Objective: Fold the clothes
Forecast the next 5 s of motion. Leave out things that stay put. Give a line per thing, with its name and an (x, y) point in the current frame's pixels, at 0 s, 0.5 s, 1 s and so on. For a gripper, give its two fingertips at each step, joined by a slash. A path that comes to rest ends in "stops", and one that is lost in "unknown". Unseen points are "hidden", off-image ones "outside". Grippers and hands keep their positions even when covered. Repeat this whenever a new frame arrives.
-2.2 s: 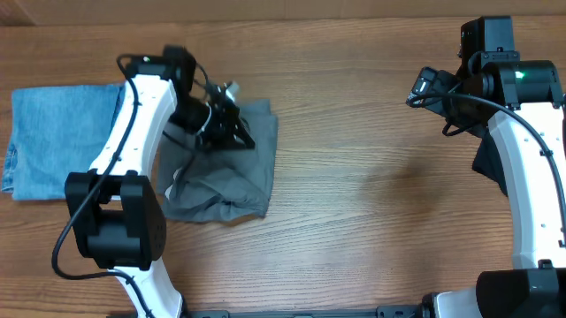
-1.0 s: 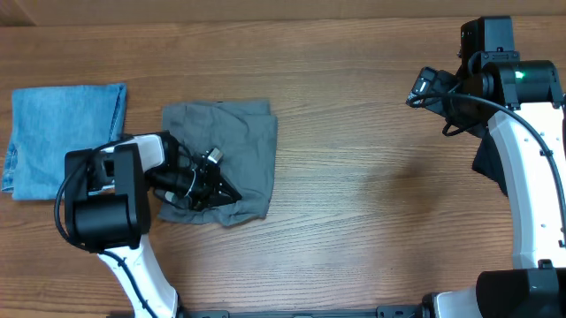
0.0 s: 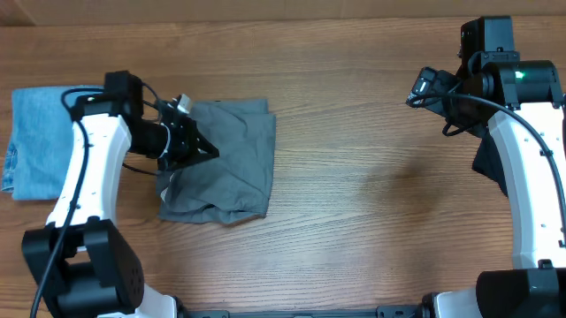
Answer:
robot's left gripper: (217, 155)/(219, 154) (254, 179)/(254, 179) (256, 208)/(256, 208) (252, 215)/(253, 215) (253, 216)/(253, 216) (244, 174)/(244, 174) (235, 127)/(235, 127) (254, 150)/(254, 150) (213, 95)/(214, 94) (208, 134)/(208, 134) (181, 119)/(181, 118)

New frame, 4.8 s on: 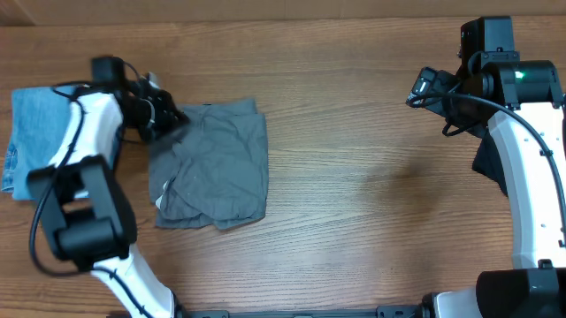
folded grey shorts: (210, 164) (210, 164) (211, 164) (211, 164) (211, 164) (212, 164) (214, 164) (216, 164) (192, 133) (150, 118) (100, 115)
robot's left gripper: (188, 119)/(188, 119) (189, 155)/(190, 154) (195, 156)/(195, 156) (140, 155)/(176, 134) (156, 161)/(191, 147) (161, 160)/(196, 150) (175, 159)/(183, 156) (180, 156)/(182, 155) (163, 111)/(164, 110) (127, 95)/(128, 95) (66, 90)/(68, 89)

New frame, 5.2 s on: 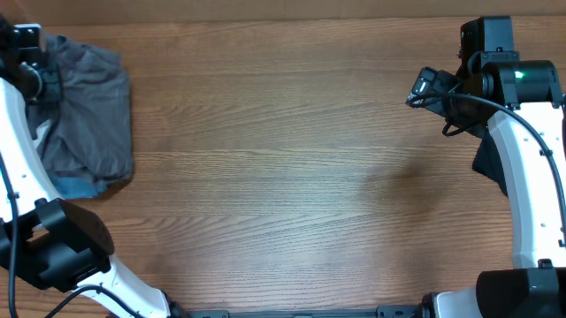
folded grey shorts: (80, 113) (79, 121) (68, 126) (55, 131) (53, 133) stops
robot's left gripper: (47, 89)/(49, 89) (31, 106)/(33, 106) (13, 120)/(15, 120) outside/(15, 129) outside/(26, 77) (47, 109)/(47, 109) (36, 149)/(36, 149) (52, 190)/(52, 190) (38, 183)/(38, 183) (58, 120)/(59, 118) (111, 160)/(111, 159)

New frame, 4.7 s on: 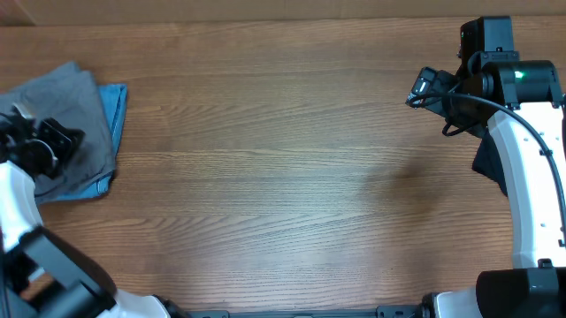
robot's left gripper: (84, 134)/(84, 134) (108, 154)/(108, 154) (43, 149)/(45, 146) (23, 178)/(70, 148) stops
robot's right gripper: (413, 98)/(458, 118) (413, 98)/(458, 118) (413, 98)/(458, 118) (413, 98)/(458, 118) (413, 98)/(458, 118) (413, 98)/(458, 118) (413, 98)/(458, 118) (416, 100)/(468, 119) (476, 189)/(532, 195) (434, 182)/(475, 180) (415, 171)/(451, 169)

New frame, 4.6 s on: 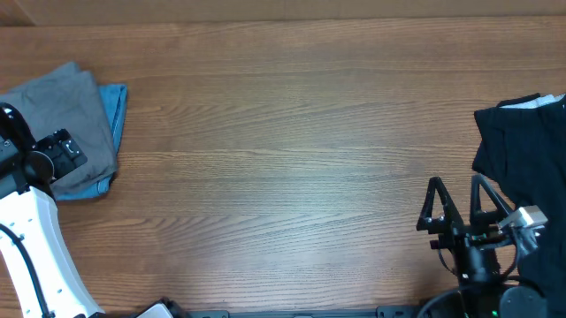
robot's left gripper: (21, 180)/(68, 150) (21, 180)/(68, 150) (21, 180)/(68, 150) (21, 180)/(68, 150) (21, 180)/(68, 151) (23, 178)/(71, 150) (76, 163)/(131, 147) (112, 207)/(164, 197) (141, 205)/(187, 198) (156, 182)/(201, 183) (163, 186)/(207, 189)
robot's right gripper: (431, 177)/(471, 174) (413, 171)/(449, 170) (410, 172)/(445, 173) (409, 174)/(446, 179) stops

